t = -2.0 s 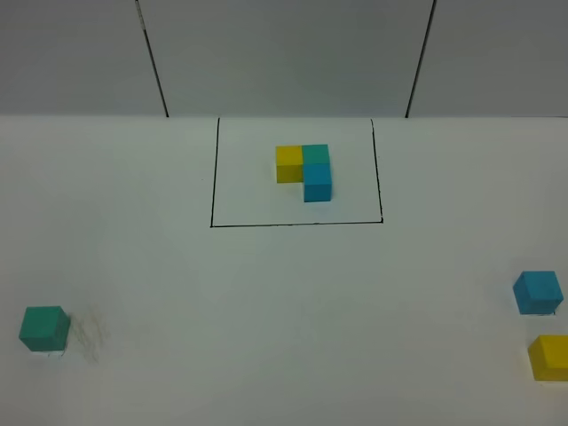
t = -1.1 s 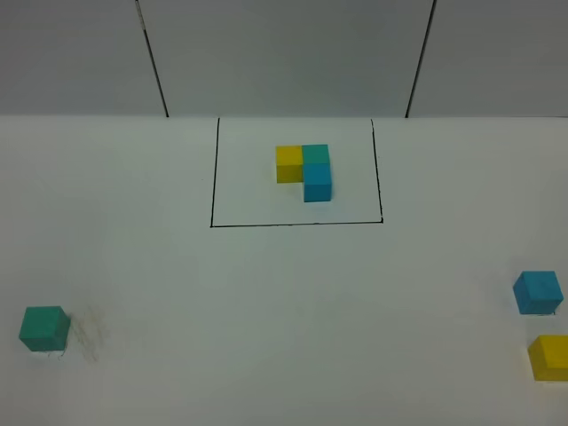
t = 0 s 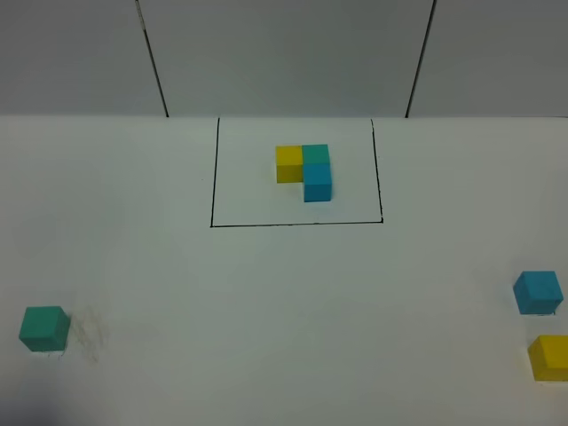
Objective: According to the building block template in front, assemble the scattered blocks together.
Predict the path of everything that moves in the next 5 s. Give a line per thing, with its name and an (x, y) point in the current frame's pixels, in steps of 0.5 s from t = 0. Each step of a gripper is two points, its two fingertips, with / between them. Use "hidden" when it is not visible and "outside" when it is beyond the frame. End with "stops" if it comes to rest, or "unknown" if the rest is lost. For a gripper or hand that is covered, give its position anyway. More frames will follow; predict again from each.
green cube: (45, 328) (45, 328) (45, 328) (45, 328) (45, 328) (45, 328) (45, 328) (45, 328) (45, 328) (48, 318) (117, 269)
left gripper: outside outside outside outside (78, 319)/(1, 321) (80, 324)/(5, 326) (80, 328)/(6, 331) (79, 344)/(10, 347) (75, 338)/(17, 340) (68, 325)/(27, 322) (120, 259)/(120, 290)

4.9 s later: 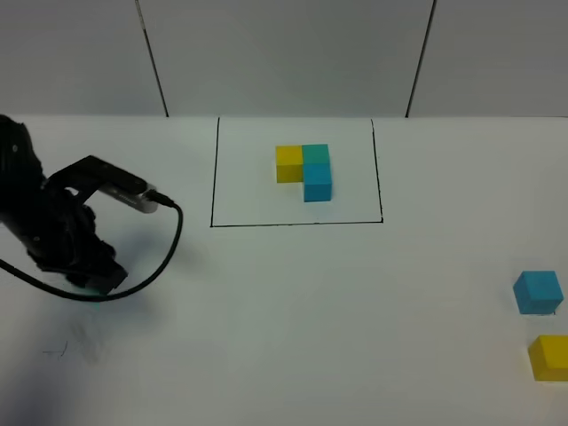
green cube: (95, 276) (225, 239) (282, 256) (300, 276) (298, 294) (298, 299) stops
left gripper: (98, 265)/(100, 292) (223, 232)/(217, 282) (281, 245)/(272, 294) (300, 265)/(291, 313) (298, 282)/(290, 329) (298, 285)/(287, 334) (287, 272)/(271, 319) (251, 236)/(227, 271) (214, 200)/(184, 223) outside outside

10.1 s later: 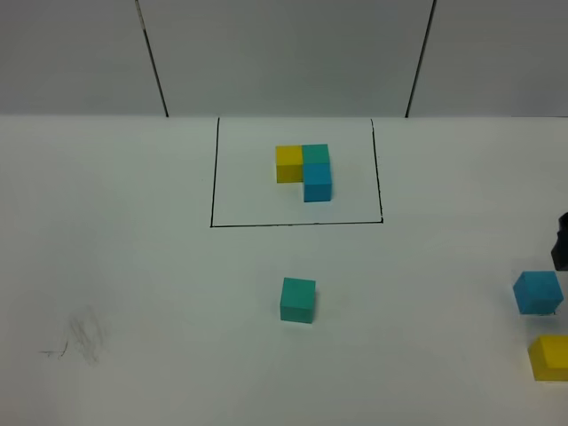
blue cube: (538, 293) (538, 293) (538, 293) (538, 293) (537, 288) (533, 268) (530, 248) (454, 297) (379, 347) (343, 361) (314, 370)
right gripper: (558, 270)/(566, 270) (528, 268)/(566, 268) (513, 280)/(566, 280) (508, 290)/(566, 289) (505, 292)/(566, 290) (505, 273)/(559, 269) (504, 254)/(552, 248) (429, 302)/(478, 299) (354, 351)/(404, 351) (319, 364)/(367, 365) (290, 371)/(337, 373)

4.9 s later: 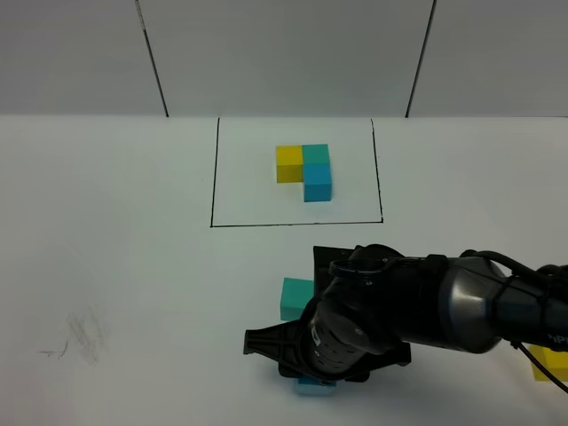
blue cube: (316, 372) (309, 364) (302, 355) (296, 348) (295, 345) (294, 342) (294, 336) (294, 331) stops
right gripper: (292, 374)/(339, 375) (286, 364)/(332, 366) (279, 355)/(325, 357) (274, 347)/(319, 349) (273, 345)/(318, 347) (272, 343)/(316, 344) (272, 338)/(316, 340) (272, 333)/(316, 336) (272, 330)/(316, 333) (270, 331)/(317, 333) (267, 334)/(321, 334)

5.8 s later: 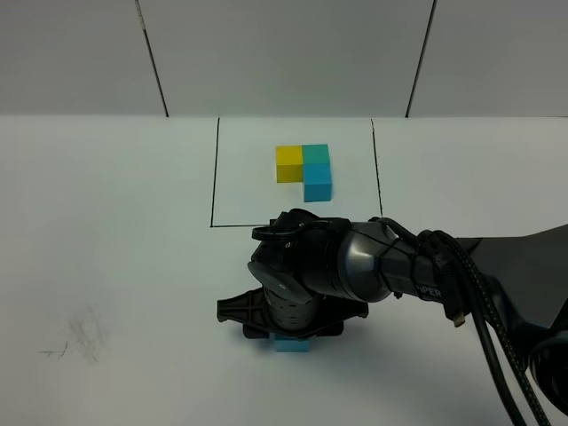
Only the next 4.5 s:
right gripper: (262, 337)/(326, 335) (257, 318)/(341, 304) (292, 267)/(341, 234) (346, 211)/(328, 162) outside outside outside outside (539, 338)/(566, 338) (523, 343)/(566, 343)

